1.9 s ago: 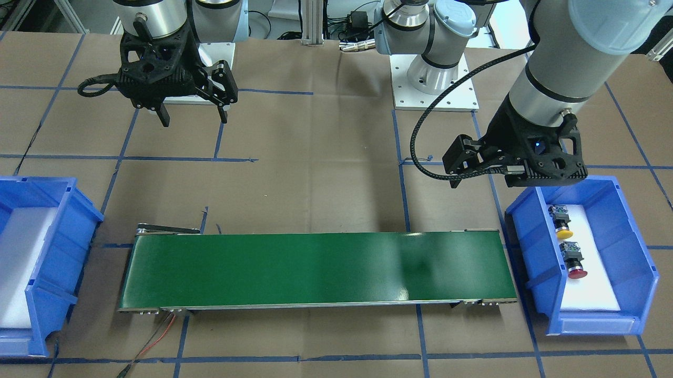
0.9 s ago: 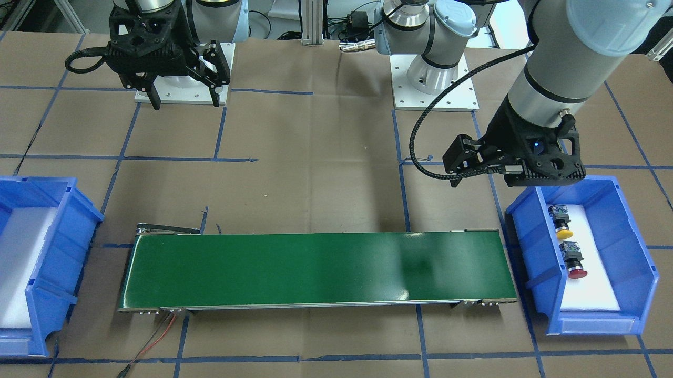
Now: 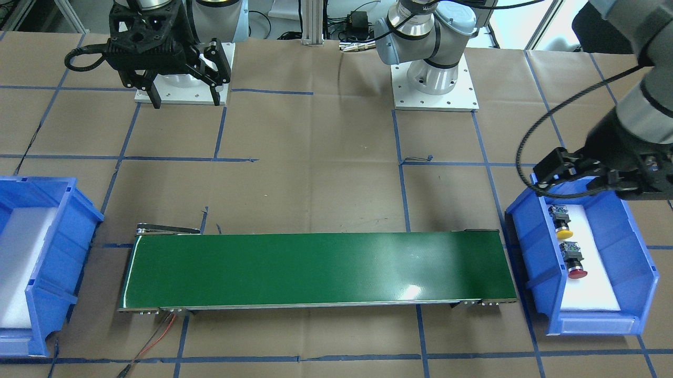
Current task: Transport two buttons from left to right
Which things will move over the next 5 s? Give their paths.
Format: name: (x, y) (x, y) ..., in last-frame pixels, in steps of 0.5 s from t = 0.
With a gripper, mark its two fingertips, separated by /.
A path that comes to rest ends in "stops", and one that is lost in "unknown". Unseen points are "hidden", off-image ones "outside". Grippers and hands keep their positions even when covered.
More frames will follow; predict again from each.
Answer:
yellow push button: (562, 222) (562, 222) (562, 222) (562, 222) (562, 222) (562, 222) (562, 222) (565, 219) (588, 206) (610, 194) (605, 190)
robot's left gripper: (584, 191)/(536, 192) (644, 182)/(600, 180) (634, 189)/(594, 186) (600, 204)/(562, 202) (583, 218)/(548, 215) (579, 225)/(545, 222) (576, 226)/(548, 224) (569, 227)/(554, 227) (583, 222)/(568, 222) (616, 199)/(599, 199) (627, 194)/(609, 194)
robot's right gripper: (215, 103)/(161, 106) (215, 102)/(161, 105) (217, 99)/(162, 102) (215, 91)/(160, 93) (212, 89)/(156, 92) (213, 88)/(157, 90) (213, 88)/(157, 91) (214, 91)/(159, 93) (218, 88)/(165, 90) stops

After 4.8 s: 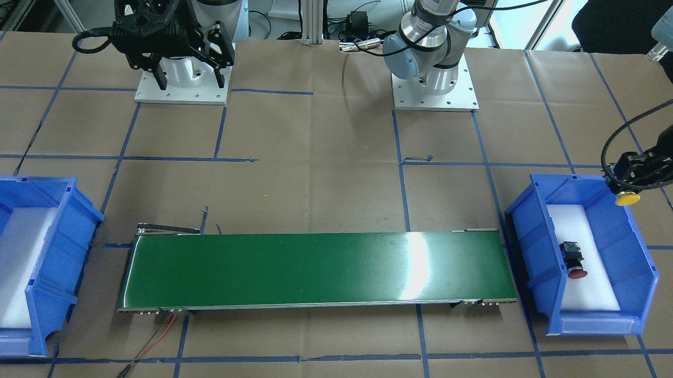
yellow push button: (626, 185) (562, 200) (498, 215) (468, 234) (450, 253) (443, 255) (435, 256) (427, 256) (419, 256) (410, 257) (401, 257)
robot's left gripper: (629, 191)/(612, 191) (596, 206)/(577, 206) (509, 217)/(490, 217) (467, 236)/(450, 236) (458, 256)/(441, 256) (471, 261)/(443, 261) (507, 228)/(460, 227) (531, 201)/(482, 201) (607, 202)/(559, 199) (650, 200)/(607, 197) (637, 236)/(597, 233)
robot's right gripper: (219, 85)/(166, 87) (220, 85)/(168, 87) (218, 86)/(164, 88) (216, 85)/(163, 87) (217, 84)/(164, 86) (219, 83)/(166, 86) (216, 84)/(163, 86) (212, 82)/(158, 85) (212, 82)/(157, 84) (206, 83)/(151, 84) (207, 84)/(152, 84)

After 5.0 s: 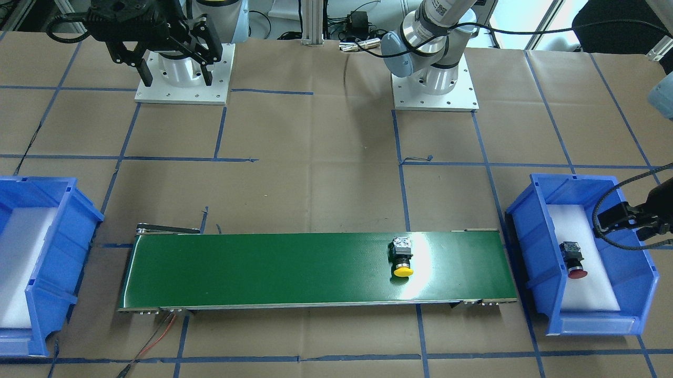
yellow push button: (402, 257) (393, 257) (384, 257) (375, 257) (364, 258) (354, 258) (343, 258) (333, 258) (322, 258) (310, 258) (300, 259)
red push button: (573, 259) (573, 259) (573, 259) (576, 258) (598, 248) (620, 238) (591, 233) (555, 230) (519, 227) (489, 225) (476, 239)
robot's left gripper: (638, 235)/(597, 232) (610, 254)/(572, 252) (593, 259)/(557, 257) (583, 260)/(558, 259) (589, 263)/(573, 263) (622, 241)/(604, 241) (627, 217)/(607, 216) (564, 220)/(543, 221) (527, 221)/(506, 222) (495, 218)/(475, 220) (482, 238)/(464, 241)

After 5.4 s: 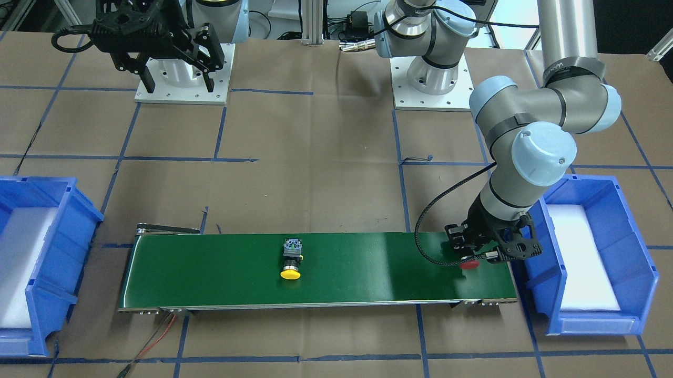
yellow push button: (291, 259) (281, 259) (270, 259) (260, 259) (249, 259) (238, 260) (226, 261) (215, 262) (207, 262) (198, 263) (141, 263)
red push button: (466, 251) (461, 252) (456, 252) (452, 253) (443, 253) (433, 253) (422, 254) (412, 254) (401, 254) (391, 254) (381, 254)
robot's left gripper: (473, 247)/(456, 250) (472, 248)/(456, 251) (477, 250)/(457, 254) (511, 247)/(471, 255) (516, 227)/(467, 232) (494, 195)/(440, 194) (490, 173)/(438, 169) (501, 169)/(450, 166) stops
robot's right gripper: (208, 90)/(154, 90) (209, 103)/(155, 104) (210, 130)/(157, 131) (212, 157)/(159, 159) (203, 216)/(152, 216) (200, 250)/(151, 249) (208, 252)/(162, 251) (215, 252)/(171, 251) (219, 257)/(176, 256) (213, 264)/(182, 264) (186, 267)/(166, 266)

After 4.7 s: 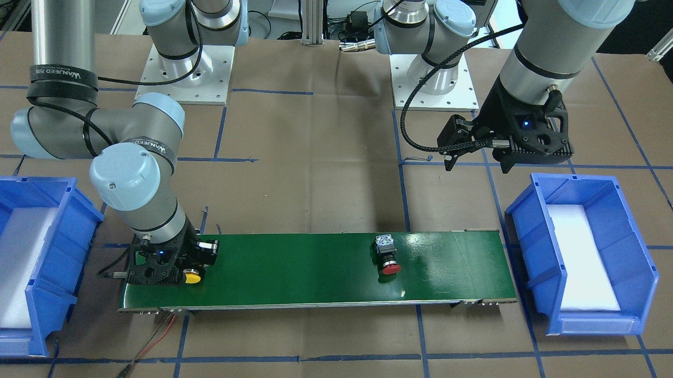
yellow push button: (195, 264) (106, 262) (40, 259) (28, 250) (17, 241) (18, 239) (24, 240) (29, 240) stops
red push button: (387, 254) (376, 255) (366, 255) (355, 255) (345, 255) (334, 255) (324, 256) (313, 256) (303, 256) (292, 256) (282, 256)
robot's right gripper: (204, 267)/(184, 266) (160, 265)/(138, 263) (21, 264)/outside outside (19, 247)/outside (36, 241)/(15, 241) (44, 241)/(25, 241) (41, 244)/(10, 243) (31, 242)/outside outside (24, 221)/outside

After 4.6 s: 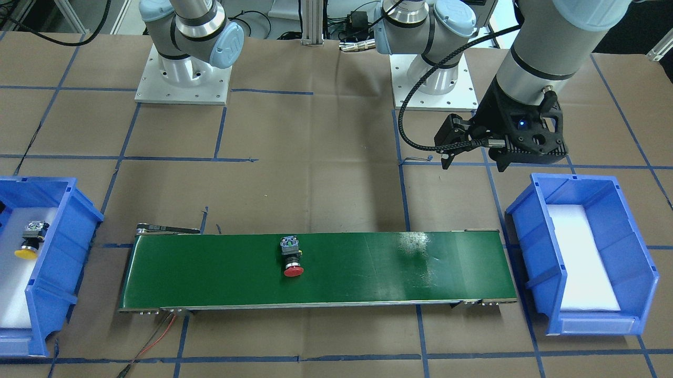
red push button: (291, 256) (281, 256) (271, 256) (261, 256) (250, 256) (240, 257) (229, 257) (219, 258) (209, 258) (203, 258) (193, 258)
robot's right gripper: outside (33, 221)/outside (132, 219)/(76, 212) (165, 217)/(109, 213) (171, 226)/(116, 222) (183, 234)/(130, 232) (202, 235)/(153, 234) (214, 241)/(168, 240) (230, 251)/(188, 251) (227, 255)/(194, 254) (212, 253)/(194, 252)

